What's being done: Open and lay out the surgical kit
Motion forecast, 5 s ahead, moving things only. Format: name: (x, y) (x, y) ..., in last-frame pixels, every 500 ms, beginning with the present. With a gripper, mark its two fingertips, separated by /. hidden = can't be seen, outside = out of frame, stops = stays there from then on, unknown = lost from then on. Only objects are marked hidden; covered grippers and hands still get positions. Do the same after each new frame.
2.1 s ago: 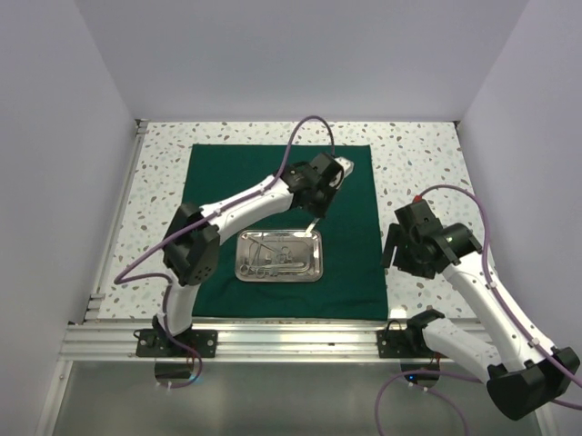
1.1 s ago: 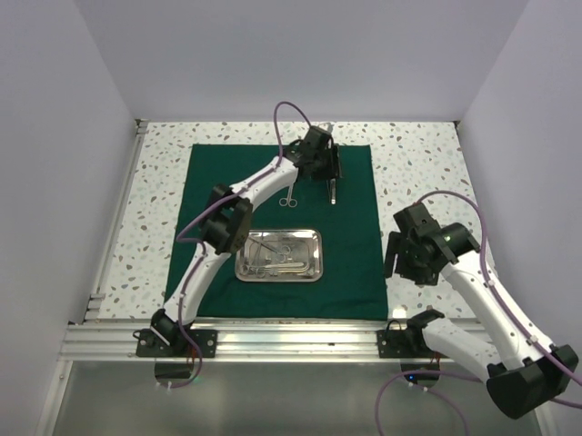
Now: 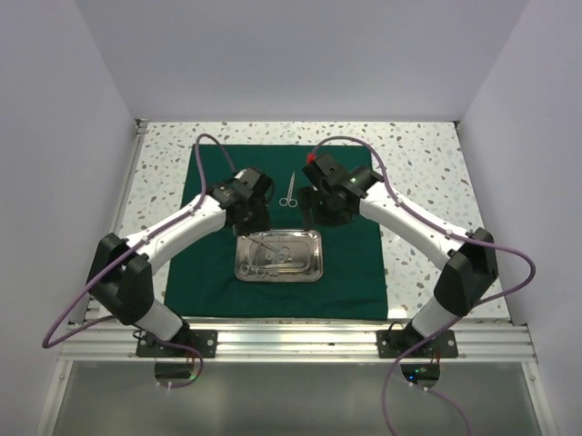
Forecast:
steel surgical scissors: (271, 249) (271, 249) (271, 249) (273, 249) (281, 225) (290, 183) (282, 181) stops
robot's left gripper: (251, 233)/(266, 230) (265, 246)/(279, 242) (265, 250)/(278, 246) (274, 245)/(274, 245) (281, 220)/(281, 220) (292, 175)/(292, 175) (282, 175)/(291, 176) (256, 202)/(263, 204) (265, 220)/(271, 222) (268, 229)/(272, 231) (269, 231)/(269, 231)
robot's right gripper: (308, 229)/(332, 224) (329, 246)/(355, 242) (333, 250)/(359, 245) (333, 251)/(358, 246) (331, 250)/(356, 245) (339, 247)/(365, 243) (350, 255)/(376, 252) (335, 253)/(360, 250) (334, 254)/(360, 252) (340, 257)/(366, 256) (342, 259)/(368, 257)

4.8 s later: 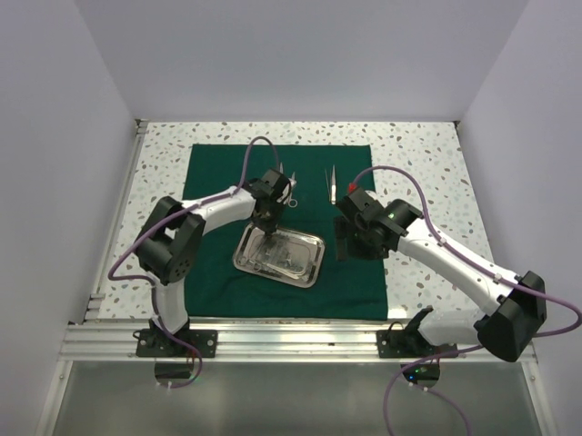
ring-handled steel forceps: (257, 251) (257, 251) (259, 215) (275, 192) (283, 190) (283, 191) (283, 191) (283, 191) (283, 191) (283, 191) hidden
flat steel scalpel handle: (271, 268) (271, 268) (271, 268) (271, 268) (271, 268) (271, 268) (271, 268) (271, 268) (271, 268) (269, 270) (250, 236)
robot's left gripper: (268, 230)/(272, 232) (268, 231)/(268, 231) (267, 192)/(267, 192) (285, 162)/(285, 162) (274, 164)/(290, 164) (234, 195)/(250, 195) (215, 212)/(232, 210) (195, 216)/(212, 210) (188, 216)/(206, 211) (187, 213)/(205, 208) (181, 206)/(199, 201)
robot's right gripper: (341, 258)/(367, 257) (342, 259)/(368, 257) (341, 258)/(368, 257) (341, 259)/(367, 258) (341, 261)/(367, 258) (287, 252)/(310, 241) (278, 268)/(298, 253) (272, 272)/(291, 256) (272, 265)/(278, 261) (272, 263)/(273, 263) (245, 227)/(245, 227)

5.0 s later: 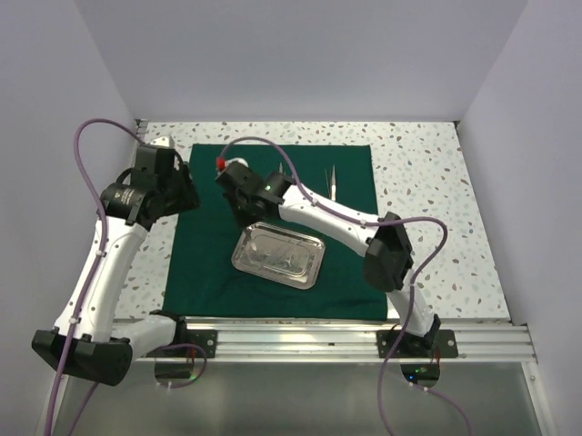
flat steel scalpel handle: (250, 236) (250, 184) (238, 188) hidden hidden (230, 191) stops
robot's left gripper: (179, 205)/(197, 200) (159, 209)/(179, 202) (153, 221)/(173, 213) (200, 227)/(216, 225) (265, 235)/(277, 239) (284, 232)/(294, 236) (283, 235)/(289, 237) (282, 236)/(288, 239) (275, 218)/(287, 225) (260, 234)/(273, 243) (265, 227)/(278, 235)
robot's right gripper: (243, 222)/(244, 222) (251, 175)/(252, 176) (222, 171)/(246, 181) (253, 153)/(284, 158) (344, 191)/(379, 196) (378, 211)/(415, 219) (380, 210)/(418, 218) (375, 209)/(412, 217) stops

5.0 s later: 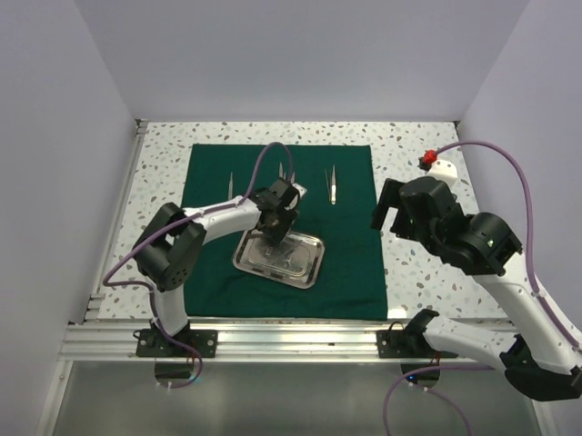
steel instrument tray: (278, 255) (282, 247) (291, 239) stops
flat steel scalpel handle: (277, 267) (273, 241) (273, 233) (257, 228) (234, 199) stops
flat steel scalpel handle: (284, 271) (285, 262) (295, 255) (298, 258) (298, 258) (298, 258) (298, 258) (298, 258) (298, 256) (298, 256) (252, 205)
robot's left gripper: (265, 227)/(278, 236) (267, 226)/(273, 229) (278, 227)/(278, 227) (261, 219)/(261, 219) (229, 182)/(231, 182) (237, 179)/(255, 181) (286, 233)/(301, 238) (293, 229)/(305, 232) (288, 223)/(293, 224) (292, 224)/(292, 224) (257, 186)/(257, 186)
robot's right gripper: (375, 212)/(413, 220) (373, 211)/(412, 219) (374, 211)/(412, 219) (368, 210)/(405, 218) (373, 214)/(410, 221) (384, 229)/(421, 236) (373, 226)/(409, 232) (374, 227)/(411, 232) (372, 227)/(409, 232) (368, 225)/(405, 229) (366, 223)/(404, 227)

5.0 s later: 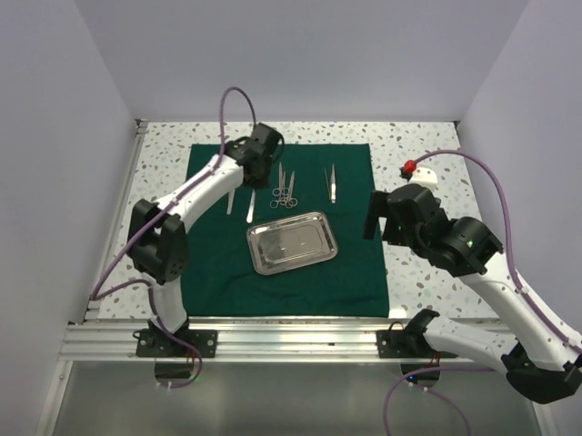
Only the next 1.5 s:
flat steel scalpel handle: (252, 204) (240, 185) stops
robot's left gripper: (257, 186)/(257, 186) (222, 167)/(239, 169) (209, 171)/(238, 172) unknown
robot's right gripper: (366, 223)/(404, 227) (373, 223)/(411, 228) (375, 206)/(413, 213) unknown

